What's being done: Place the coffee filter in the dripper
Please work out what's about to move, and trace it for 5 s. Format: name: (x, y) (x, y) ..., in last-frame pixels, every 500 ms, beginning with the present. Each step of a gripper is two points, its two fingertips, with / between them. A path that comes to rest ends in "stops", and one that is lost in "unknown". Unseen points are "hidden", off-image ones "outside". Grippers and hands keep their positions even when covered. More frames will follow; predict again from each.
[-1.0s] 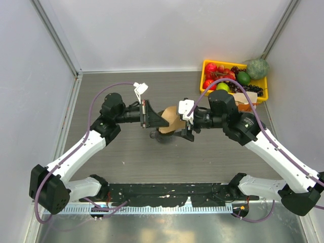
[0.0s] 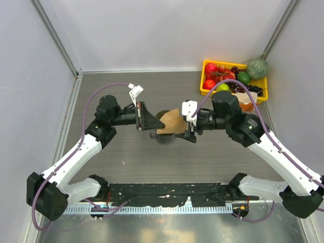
brown paper coffee filter: (173, 122) (170, 121) (168, 116) (165, 109) (164, 112) (166, 116) (166, 117) stops
robot's left gripper: (165, 125)/(165, 125) (163, 120)/(163, 120) (164, 115)/(164, 115) (154, 108)/(154, 108) (154, 115)/(154, 115) (155, 115)/(162, 117) (156, 110)/(157, 110) (166, 104)/(166, 104) (165, 110)/(166, 110) stops
robot's right gripper: (175, 135)/(176, 116) (178, 132)/(181, 114) (173, 134)/(176, 115) (187, 125)/(194, 104) (185, 117)/(195, 100) (179, 117)/(188, 101) (175, 117)/(180, 109) (168, 118)/(173, 112) (168, 123)/(171, 117) (166, 127)/(169, 122) (166, 128)/(169, 123)

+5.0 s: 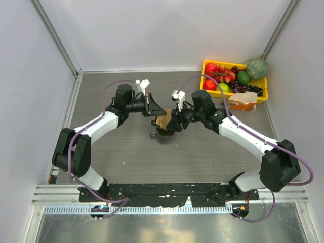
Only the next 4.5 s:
robot's left gripper: (166, 113)/(166, 113) (166, 111)/(166, 110) (166, 110)/(166, 110) (163, 110)/(164, 111) (154, 115)/(154, 115) (155, 118)/(155, 118) (154, 117)/(155, 118) (151, 116)/(156, 118) (132, 111)/(142, 117) (107, 125)/(122, 129)
robot's right gripper: (166, 128)/(169, 123) (165, 130)/(168, 123) (164, 129)/(169, 120) (165, 127)/(170, 117) (176, 118)/(181, 111) (176, 121)/(180, 116) (175, 122)/(180, 115) (176, 121)/(184, 112) (192, 113)/(204, 101) (204, 126)/(218, 118)

